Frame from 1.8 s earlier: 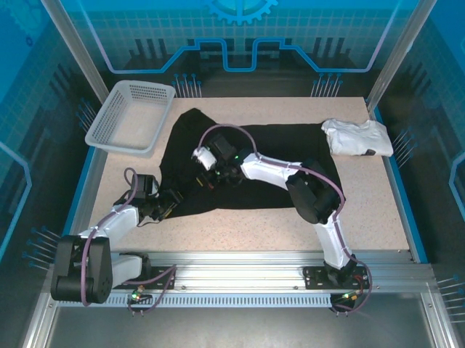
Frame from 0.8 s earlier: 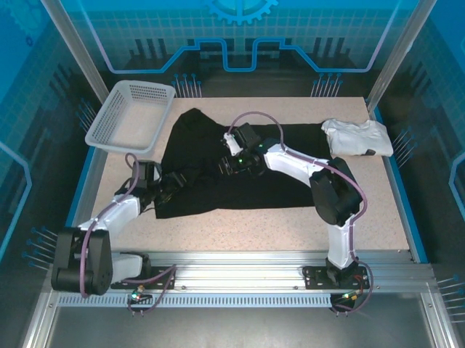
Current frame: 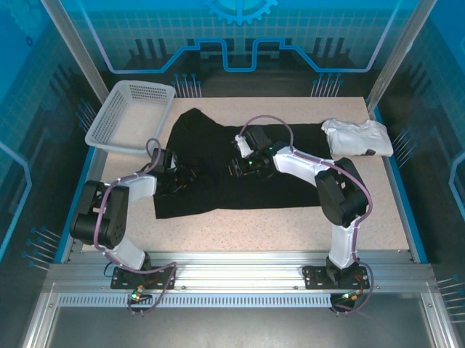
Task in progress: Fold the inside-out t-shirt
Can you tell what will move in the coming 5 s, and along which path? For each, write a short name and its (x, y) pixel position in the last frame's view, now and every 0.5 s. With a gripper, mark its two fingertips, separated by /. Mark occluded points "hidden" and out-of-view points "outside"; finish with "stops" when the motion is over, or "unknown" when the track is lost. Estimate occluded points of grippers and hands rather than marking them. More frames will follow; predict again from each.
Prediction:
black t-shirt with floral print: (243, 166) (243, 166) (243, 166) (243, 166) (243, 166) (243, 166) (243, 166) (243, 166) (243, 166) (243, 166) (242, 182)
robot's left gripper: (189, 180)/(192, 177) (181, 159)/(184, 157) (167, 158)/(174, 151) (170, 165)/(177, 158) (171, 168)/(178, 160) (171, 175)/(179, 167) (171, 174)/(179, 166) (171, 174)/(179, 166) (173, 172)/(183, 162) (177, 190)/(187, 179) (169, 221)/(179, 210)
robot's right gripper: (232, 170)/(239, 168) (233, 169)/(240, 167) (230, 165)/(237, 163) (206, 163)/(213, 163) (207, 160)/(210, 160) (210, 161)/(210, 161) (214, 157)/(214, 157) (218, 157)/(221, 157) (244, 160)/(252, 159) (298, 188)/(308, 191) (300, 211)/(309, 215)

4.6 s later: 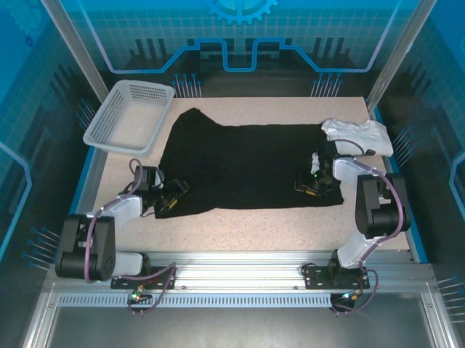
black t-shirt with floral print: (243, 166) (242, 186) stops
robot's left gripper: (176, 200)/(186, 189) (166, 220)/(175, 208) (177, 149)/(189, 141) (187, 140)/(201, 134) (189, 148)/(201, 146) (185, 133)/(198, 130) (184, 132)/(197, 128) (190, 134)/(201, 129) (192, 131)/(199, 127) (190, 133)/(197, 129) (184, 133)/(192, 128)
robot's right gripper: (298, 189)/(307, 192) (303, 211)/(312, 215) (308, 153)/(320, 158) (304, 150)/(316, 155) (301, 152)/(312, 157) (300, 153)/(311, 158) (298, 155)/(308, 160) (297, 155)/(308, 160) (297, 156)/(307, 161) stops

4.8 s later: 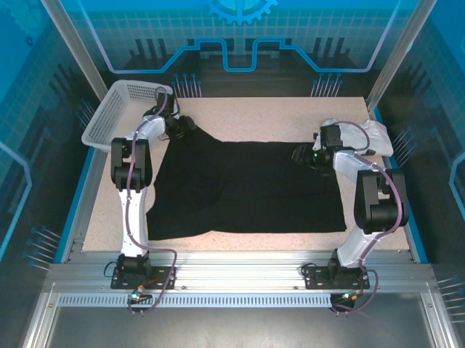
black t-shirt with floral print: (242, 186) (242, 186) (242, 186) (242, 186) (242, 186) (242, 186) (242, 188) (243, 190) (243, 193) (243, 198) (243, 200)
robot's left gripper: (183, 134)/(192, 129) (188, 133)/(193, 130) (188, 129)/(192, 127) (190, 128)/(191, 128) (191, 128)/(191, 128) (191, 128)/(191, 128) (191, 127)/(191, 127) (182, 123)/(182, 123) (166, 154)/(166, 154) (167, 174)/(167, 174) (169, 188)/(169, 187)
robot's right gripper: (296, 157)/(306, 163) (294, 159)/(304, 164) (293, 159)/(304, 164) (307, 141)/(318, 146) (317, 141)/(327, 144) (316, 143)/(323, 145) (319, 142)/(319, 142) (327, 137)/(328, 137) (335, 155)/(335, 155) (335, 170)/(335, 170) (335, 174)/(335, 174)

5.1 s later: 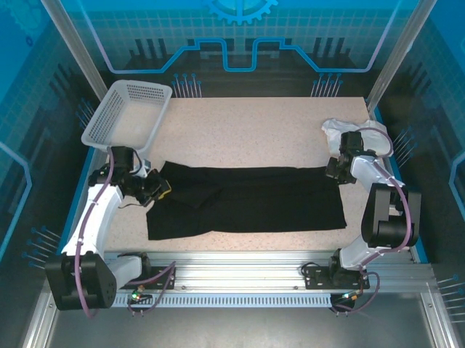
robot's left gripper: (169, 190)/(169, 190) (172, 206)/(173, 205) (173, 204)/(173, 203) (173, 203)/(173, 203) (173, 203)/(173, 203) (174, 204)/(175, 204) (173, 215)/(178, 211) (170, 200)/(181, 191) (180, 212)/(190, 203) (147, 198)/(167, 182) (152, 198)/(172, 185)
robot's right gripper: (336, 175)/(336, 175) (320, 169)/(336, 172) (203, 212)/(215, 191) (181, 215)/(195, 192) (193, 197)/(204, 184) (203, 198)/(204, 195) (208, 216)/(209, 213) (210, 217)/(213, 207) (215, 215)/(217, 212) (213, 215)/(223, 201) (223, 207)/(236, 194)

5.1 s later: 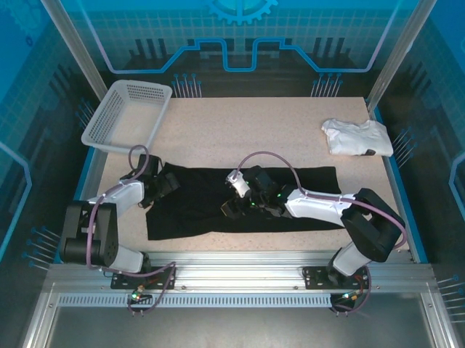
black t-shirt with floral print: (243, 200) (243, 200) (249, 201) (252, 200) (234, 194) (193, 187) (211, 187) (219, 186) (219, 186) (222, 187) (224, 188)
robot's left gripper: (153, 199)/(174, 186) (158, 200)/(177, 190) (183, 202)/(195, 195) (194, 198)/(194, 198) (177, 178)/(178, 177) (138, 162)/(139, 162) (196, 167)/(199, 167) (214, 165)/(234, 160) (201, 191)/(221, 182) (255, 195)/(270, 189) (210, 170)/(223, 161)
robot's right gripper: (224, 206)/(237, 193) (225, 204)/(238, 191) (225, 204)/(238, 192) (226, 204)/(239, 192) (234, 194)/(248, 182) (256, 186)/(274, 178) (262, 187)/(281, 181) (267, 192)/(286, 188) (253, 178)/(271, 176) (289, 170)/(309, 173) (258, 188)/(274, 187)

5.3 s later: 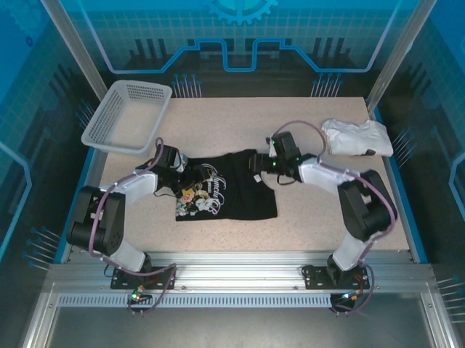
black t-shirt with floral print: (224, 188) (224, 187) (225, 186) (225, 186) (225, 186) (237, 191) (251, 198) (248, 199) (244, 197) stops
robot's left gripper: (192, 189)/(208, 178) (192, 196)/(207, 185) (191, 196)/(207, 186) (191, 195)/(207, 186) (193, 166)/(209, 156) (187, 173)/(203, 164) (224, 215)/(241, 212) (220, 183)/(235, 177) (220, 198)/(236, 194) (206, 168)/(223, 160) (205, 169)/(223, 163)
robot's right gripper: (253, 164)/(267, 165) (254, 159)/(255, 159) (261, 153)/(263, 154) (266, 150)/(274, 151) (251, 170)/(261, 170) (245, 194)/(254, 194) (239, 154)/(248, 154) (266, 176)/(277, 177) (258, 177)/(268, 179) (267, 152)/(285, 152) (266, 166)/(283, 166)

